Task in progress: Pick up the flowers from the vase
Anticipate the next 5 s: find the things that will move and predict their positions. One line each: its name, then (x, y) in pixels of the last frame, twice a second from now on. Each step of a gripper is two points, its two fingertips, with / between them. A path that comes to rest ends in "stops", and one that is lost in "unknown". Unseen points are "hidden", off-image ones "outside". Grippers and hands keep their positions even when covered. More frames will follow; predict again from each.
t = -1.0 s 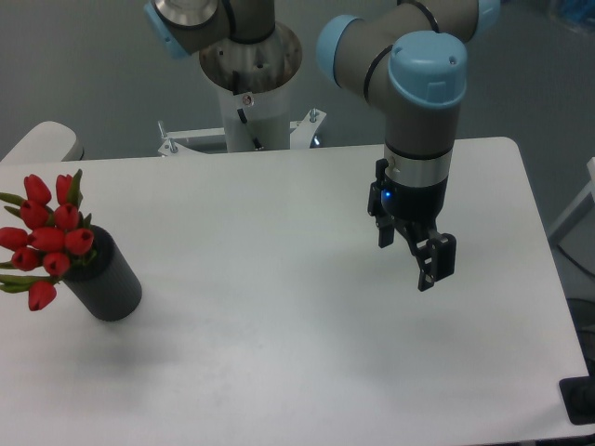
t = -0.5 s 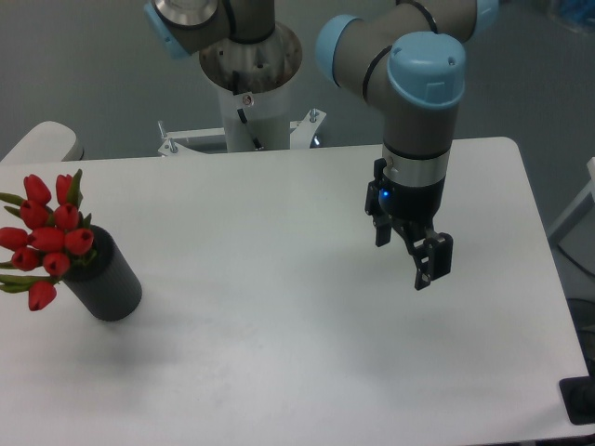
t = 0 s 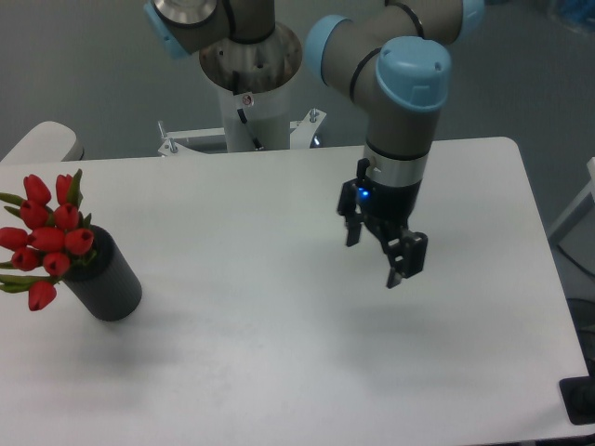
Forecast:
red tulip bouquet: (46, 242) (46, 242) (46, 242) (46, 242) (46, 242) (45, 240) (42, 235) (39, 231) (37, 230) (35, 221) (30, 204)
gripper: (396, 282)/(358, 244) (322, 282)/(280, 246) (220, 267)/(180, 224) (145, 256)/(116, 208) (108, 251)/(84, 202) (89, 262)/(69, 211) (80, 265)/(61, 214) (66, 261)/(55, 229) (65, 258)/(57, 234) (59, 251)/(50, 228) (51, 237)/(38, 212)

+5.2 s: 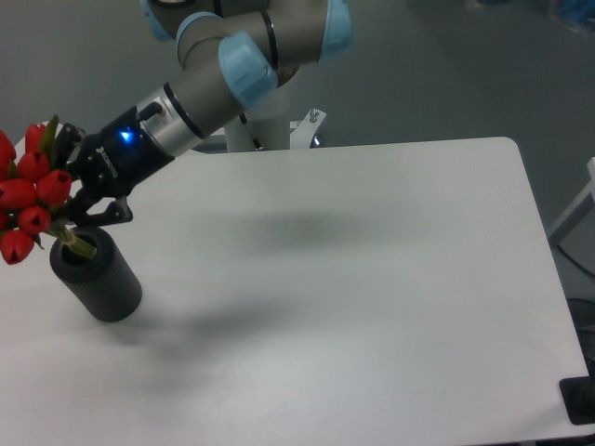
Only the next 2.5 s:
red tulip bouquet: (28, 193) (21, 162) (54, 151) (234, 235) (348, 285) (388, 295)
gripper: (45, 229)/(31, 204) (25, 203)/(7, 175) (51, 192)/(28, 161) (258, 287)/(231, 263) (360, 332)/(335, 313) (390, 337)/(365, 320)

